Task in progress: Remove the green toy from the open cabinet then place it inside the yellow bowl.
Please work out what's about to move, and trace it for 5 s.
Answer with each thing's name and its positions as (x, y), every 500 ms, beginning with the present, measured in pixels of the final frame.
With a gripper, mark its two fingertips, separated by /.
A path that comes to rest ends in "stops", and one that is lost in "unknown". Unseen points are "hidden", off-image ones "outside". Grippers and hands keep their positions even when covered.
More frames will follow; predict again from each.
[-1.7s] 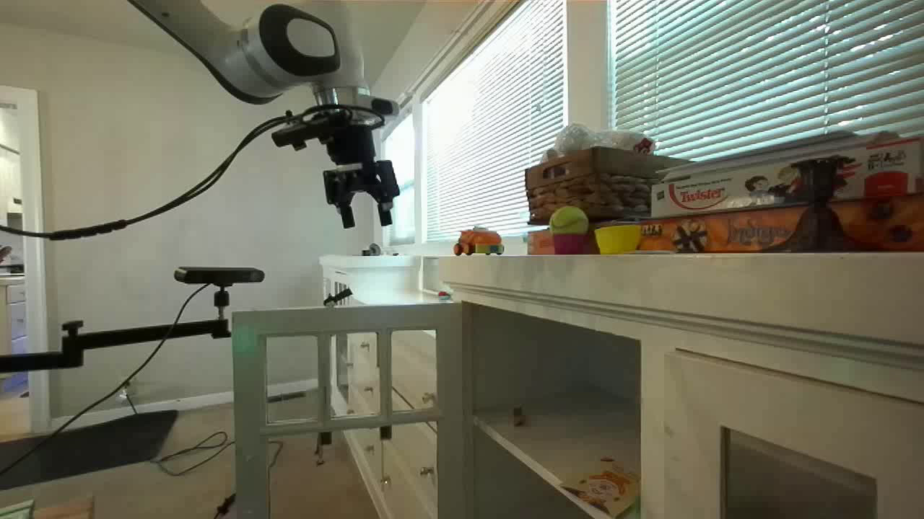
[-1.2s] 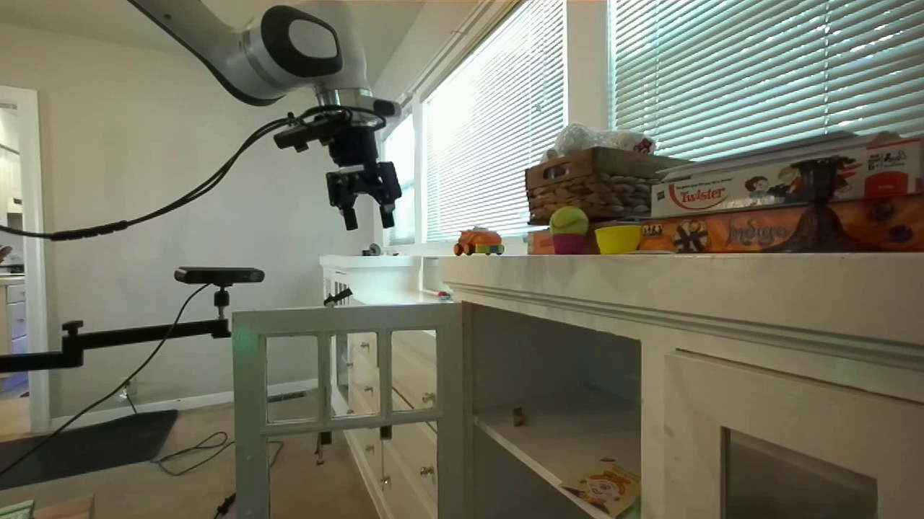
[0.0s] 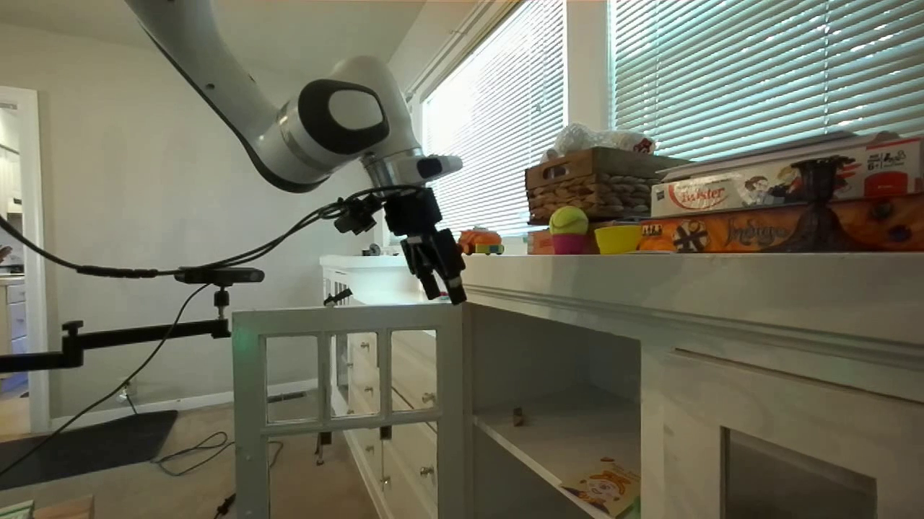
gripper: (459, 301)/(436, 297) (497, 342)/(467, 341) (517, 372)/(491, 366) (528, 386)/(504, 378) (543, 391)/(511, 387) (555, 415)/(522, 406) (578, 436)/(543, 427) (578, 470)/(540, 460) (580, 469)/(542, 460) (584, 471)/(547, 461) (603, 479)/(564, 470)

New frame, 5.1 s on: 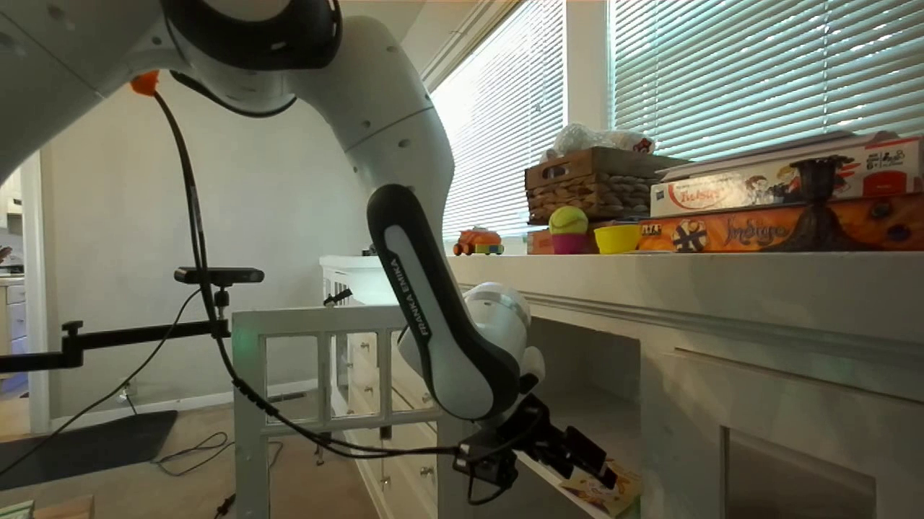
green toy ball: (635, 512) (635, 512) (635, 512) (635, 512) (635, 512) (635, 512) (635, 512) hidden hidden (599, 495) (550, 461)
gripper: (607, 480)/(567, 472) (627, 491)/(585, 483) (638, 491)/(595, 483) (644, 496)/(602, 488) (647, 497)/(605, 489) (651, 497)/(610, 489) (656, 498)/(623, 491) (653, 494)/(641, 492) (634, 489)/(633, 489) (612, 481)/(612, 481) (558, 448)/(558, 448)

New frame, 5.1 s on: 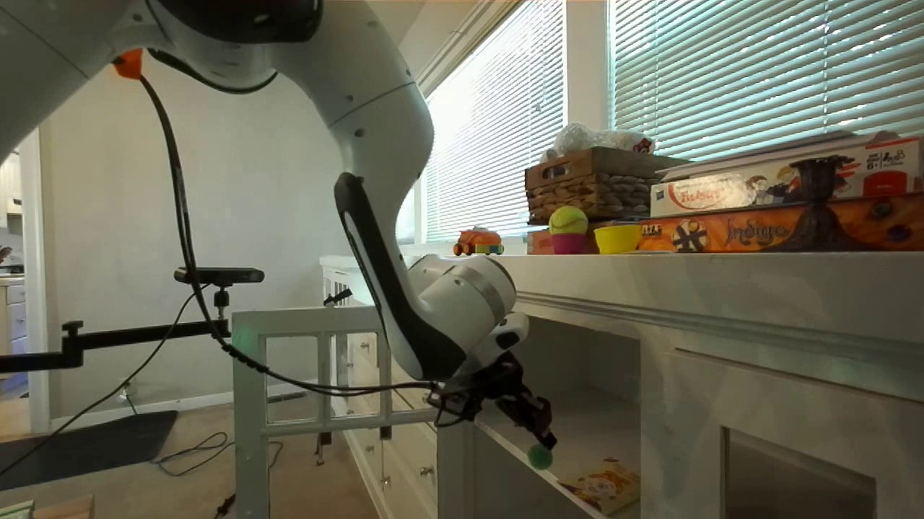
green toy ball: (540, 457) (469, 456) (422, 467) (440, 447) (468, 402) (486, 362) (508, 320) (528, 280) (546, 242) (561, 213) (572, 201)
gripper: (548, 444)/(548, 444) (481, 444)/(480, 444) (433, 458)/(433, 457) (438, 452)/(438, 451) (482, 390)/(482, 390) (497, 351)/(496, 351) (517, 310)/(516, 310) (529, 271)/(528, 271) (551, 230)/(550, 230) (569, 198)/(569, 198) (575, 190)/(574, 190)

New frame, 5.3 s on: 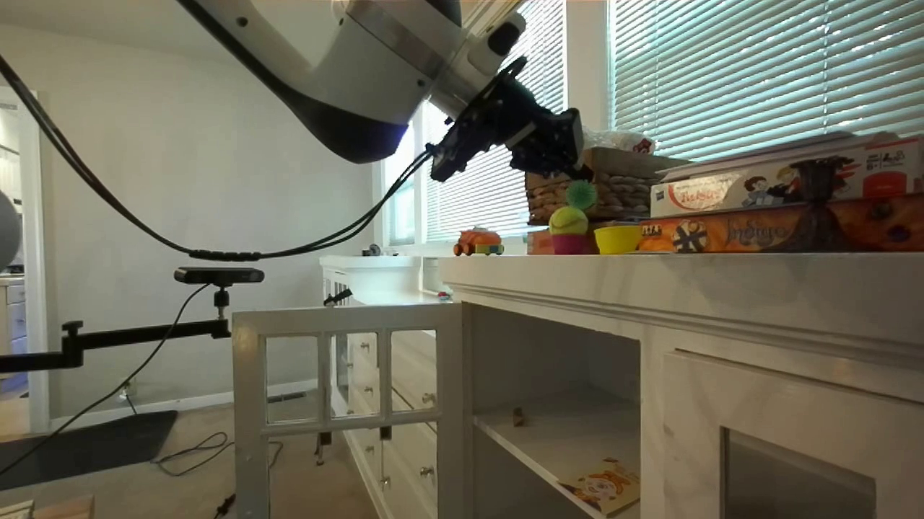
green toy ball: (582, 195) (593, 191) hidden hidden hidden (616, 228) (614, 227) (610, 223) (605, 223) (598, 221) hidden
yellow bowl: (618, 239) (618, 239) (615, 237) (612, 235) (609, 232) (602, 235) (600, 237) (598, 238) stops
gripper: (587, 181)/(586, 182) (600, 177)/(599, 177) (615, 192)/(615, 192) (622, 212)/(621, 212) (622, 218)/(621, 218) (625, 215)/(624, 215) (622, 214)/(621, 214) (619, 210)/(618, 210) (613, 210)/(613, 211) (606, 207)/(605, 207) (605, 202)/(593, 205)

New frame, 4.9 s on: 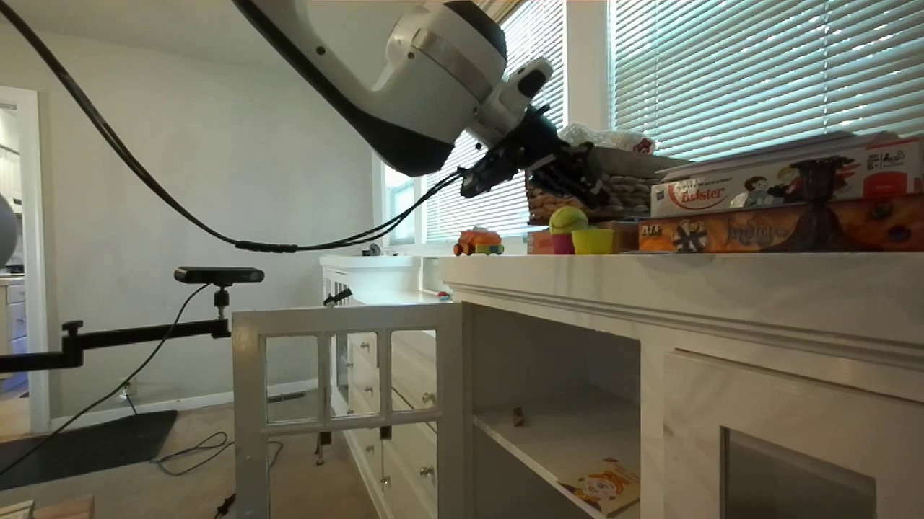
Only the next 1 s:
gripper: (604, 203)/(595, 205) (596, 196)/(566, 203) (553, 229)/(515, 236)

